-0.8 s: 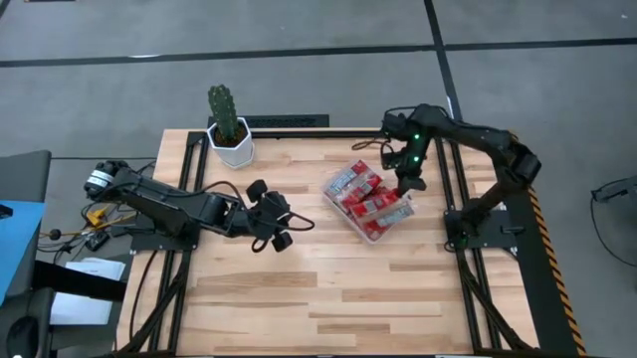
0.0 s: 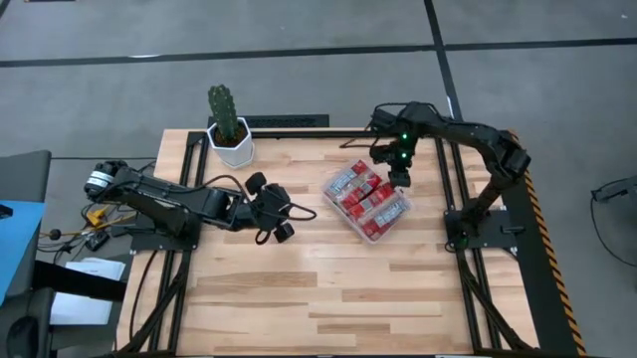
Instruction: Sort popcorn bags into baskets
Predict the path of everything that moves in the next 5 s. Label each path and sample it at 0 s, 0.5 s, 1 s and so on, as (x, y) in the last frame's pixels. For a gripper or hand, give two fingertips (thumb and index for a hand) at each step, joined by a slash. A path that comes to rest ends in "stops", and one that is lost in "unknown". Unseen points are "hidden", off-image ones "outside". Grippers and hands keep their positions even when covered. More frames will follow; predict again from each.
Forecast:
human hand: outside outside outside outside outside outside outside outside (4, 351)/(29, 331) (11, 331)/(39, 328) (13, 330)/(38, 329)
robot's left gripper: (290, 196)/(294, 203) (281, 178)/(286, 185) (229, 156)/(231, 164) (215, 184)/(214, 191) (248, 217)/(245, 223) stops
robot's right gripper: (395, 190)/(394, 182) (380, 170)/(380, 163) (407, 152)/(405, 142) (418, 168)/(415, 156) (410, 200)/(406, 189) (398, 212)/(396, 199) (394, 218)/(392, 206) stops

